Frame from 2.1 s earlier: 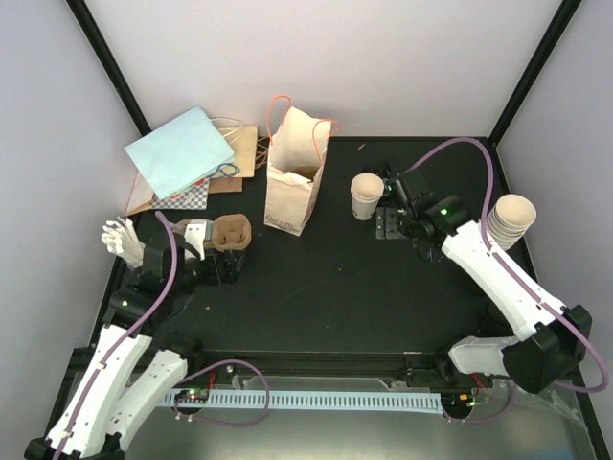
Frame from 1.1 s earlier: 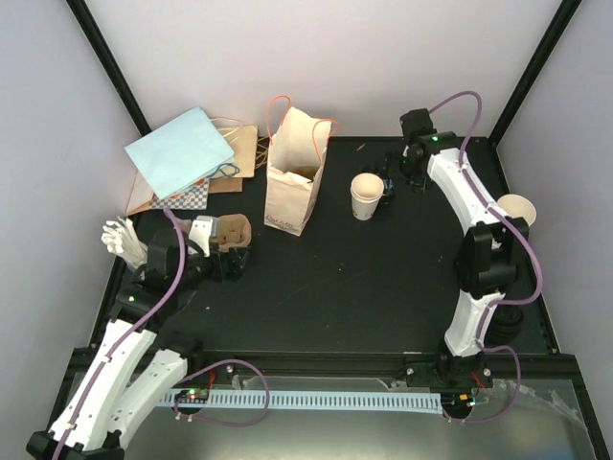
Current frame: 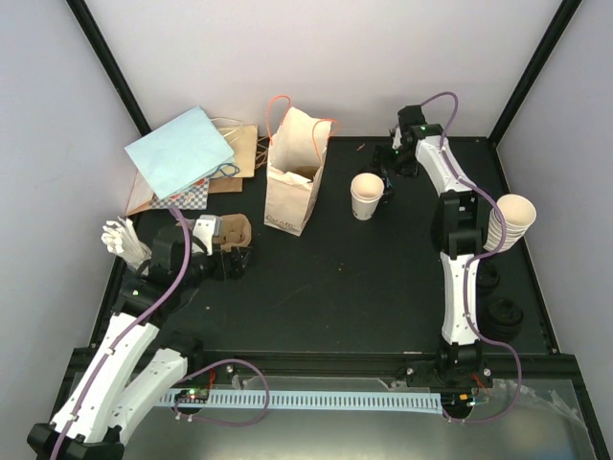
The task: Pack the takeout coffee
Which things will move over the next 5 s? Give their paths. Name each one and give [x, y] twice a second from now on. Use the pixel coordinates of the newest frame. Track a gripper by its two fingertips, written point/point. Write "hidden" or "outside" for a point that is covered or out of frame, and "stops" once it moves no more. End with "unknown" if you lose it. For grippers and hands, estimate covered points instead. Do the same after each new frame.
black paper cup: [378, 186] [380, 181] [386, 178] [394, 179] [403, 171] [392, 160] [345, 185] [307, 218] [303, 225] [302, 222] [298, 222]
black paper cup: [378, 183] [380, 178] [386, 175] [394, 176] [403, 168] [392, 156] [343, 181] [305, 214] [300, 222] [299, 220] [295, 219]
robot's left gripper: [219, 247]/[251, 250] [219, 248]/[251, 251] [219, 248]/[251, 251] [219, 248]/[251, 251] [219, 248]/[251, 251] [232, 233]/[260, 237] [261, 209]/[271, 205] [277, 218]/[282, 210] [276, 229]/[286, 219] [260, 238]/[280, 224] [267, 246]/[283, 231]
robot's right gripper: [373, 167]/[400, 172] [369, 174]/[396, 179] [375, 183]/[401, 186] [383, 193]/[407, 195] [391, 180]/[413, 182] [375, 159]/[402, 155] [330, 204]/[351, 184] [299, 243]/[315, 218] [303, 252]/[317, 226] [304, 247]/[319, 221] [300, 248]/[314, 221]

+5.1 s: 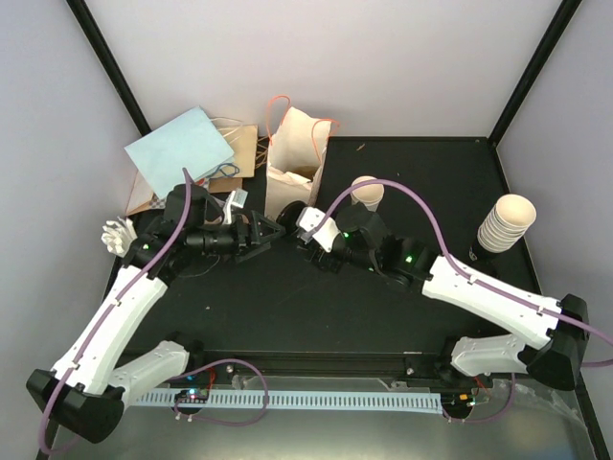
black paper cup: [297, 222] [291, 228] [288, 236] [292, 251] [302, 270] [305, 274] [308, 278] [311, 282] stops
black paper cup: [294, 219] [288, 225] [284, 233] [288, 248] [300, 267] [304, 271] [307, 275] [311, 279] stops
robot's left gripper: [269, 246]/[284, 231] [278, 240]/[284, 233] [281, 241]/[282, 240] [271, 248]/[272, 247] [283, 267]/[285, 267] [292, 275]/[294, 276] [296, 274]/[300, 274] [292, 271]/[304, 273] [285, 266]/[304, 270] [274, 256]/[306, 269] [310, 275]/[325, 285]
robot's right gripper: [300, 248]/[313, 221] [294, 253]/[306, 226] [291, 261]/[307, 221] [310, 273]/[330, 234] [327, 265]/[359, 243] [335, 275]/[364, 268] [333, 280]/[361, 274] [332, 281]/[361, 275] [335, 278]/[360, 273] [339, 274]/[364, 270] [328, 285]/[349, 284]

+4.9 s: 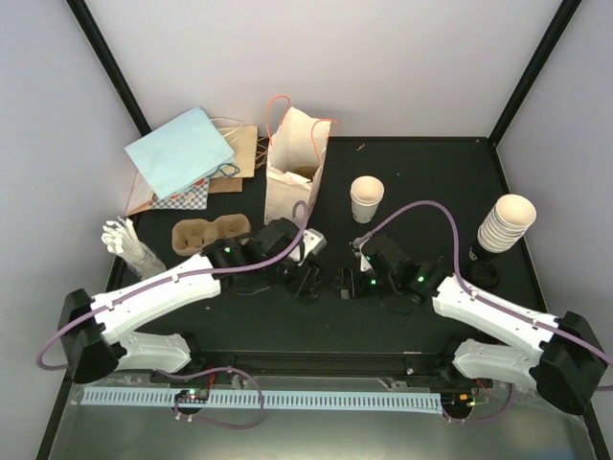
black paper cup: [309, 283] [309, 283] [309, 283] [309, 283] [309, 283] [309, 283] [309, 283] [309, 283] [302, 273] [292, 260] [260, 260]
robot's left gripper: [307, 271]/[322, 282] [312, 282]/[323, 291] [312, 284]/[320, 290] [316, 285]/[317, 286] [312, 283]/[320, 289] [313, 285]/[319, 290] [316, 286]/[317, 286] [315, 285]/[315, 285] [316, 279]/[316, 280] [315, 260]/[315, 260] [274, 250]/[274, 250]
robot's right gripper: [329, 283]/[352, 281] [329, 284]/[344, 286] [329, 282]/[344, 284] [327, 284]/[341, 287] [326, 283]/[340, 287] [326, 283]/[341, 287] [327, 284]/[341, 287] [324, 283]/[338, 287] [324, 282]/[337, 286] [331, 279]/[346, 282] [333, 271]/[350, 270]

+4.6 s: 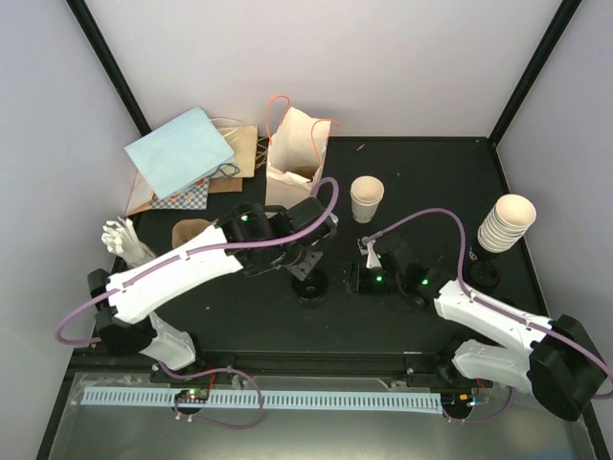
black paper cup: [309, 286] [309, 286] [309, 286] [309, 286] [309, 286] [309, 286] [311, 284] [315, 283] [315, 284] [330, 278] [358, 267]
black paper cup: [289, 257] [249, 262] [238, 275] [236, 276] [230, 274] [224, 271] [225, 272] [228, 273] [228, 274] [233, 275] [242, 277]
robot's left gripper: [306, 254]/[306, 255] [263, 256]/[264, 256] [248, 274]/[249, 274] [247, 276]/[247, 277] [235, 271]/[235, 271] [235, 271]/[235, 271] [236, 272]/[237, 272] [238, 273]/[238, 273] [238, 274]/[239, 274] [240, 274]/[240, 275] [244, 276]/[244, 276]
robot's right gripper: [331, 278]/[347, 280] [334, 269]/[352, 268] [316, 268]/[337, 261] [310, 275]/[332, 266] [311, 279]/[328, 270] [319, 279]/[326, 275] [326, 270]/[327, 270] [325, 269]/[331, 265] [327, 272]/[335, 267] [327, 270]/[327, 270] [351, 261]/[351, 261]

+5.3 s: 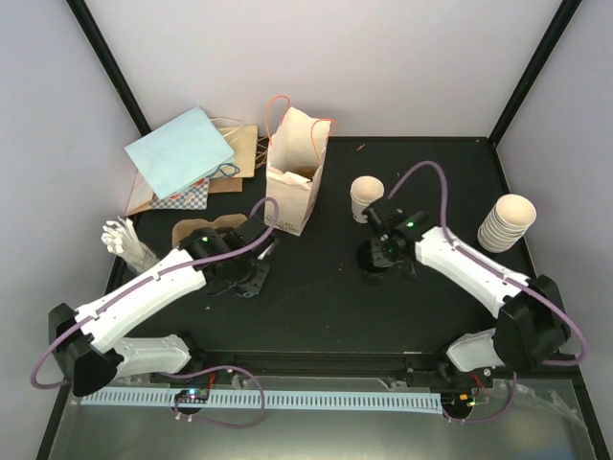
black paper cup: [373, 261] [414, 205] stops
black paper cup: [246, 278] [302, 270] [328, 272] [333, 273] stops
robot's left gripper: [255, 278]/[255, 278] [314, 272]/[314, 272] [343, 275]/[343, 275] [346, 278]/[346, 278] [347, 277]/[348, 277] [349, 279]/[349, 280] [346, 278]/[353, 284] [342, 264]/[355, 276] [306, 248]/[332, 266] [271, 242]/[307, 262] [267, 240]/[303, 259]
robot's right gripper: [388, 255]/[389, 255] [438, 207]/[438, 207] [428, 201]/[430, 202] [423, 198]/[434, 202] [420, 187]/[448, 195] [419, 170]/[455, 181] [419, 167]/[457, 178] [429, 194]/[470, 206] [426, 251]/[462, 268] [429, 267]/[464, 288] [445, 258]/[480, 280]

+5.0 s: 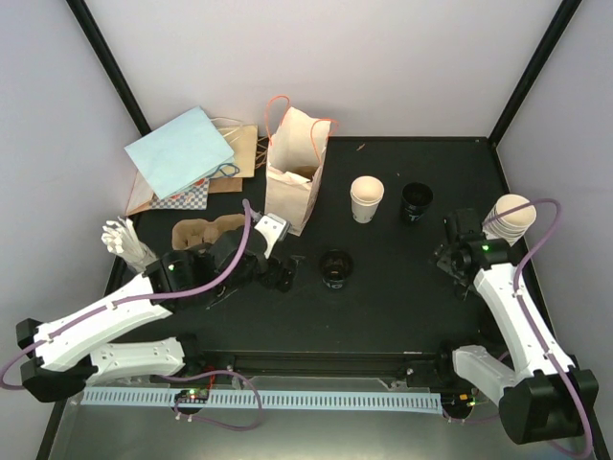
robot's right gripper: [445, 259]/[479, 281] [460, 251]/[493, 272] [455, 259]/[484, 279] [447, 257]/[476, 277] [434, 261]/[461, 281] [422, 254]/[449, 273] [469, 259]/[496, 280] [475, 254]/[502, 276] [467, 262]/[494, 283] [469, 264]/[495, 285] [471, 266]/[494, 286]

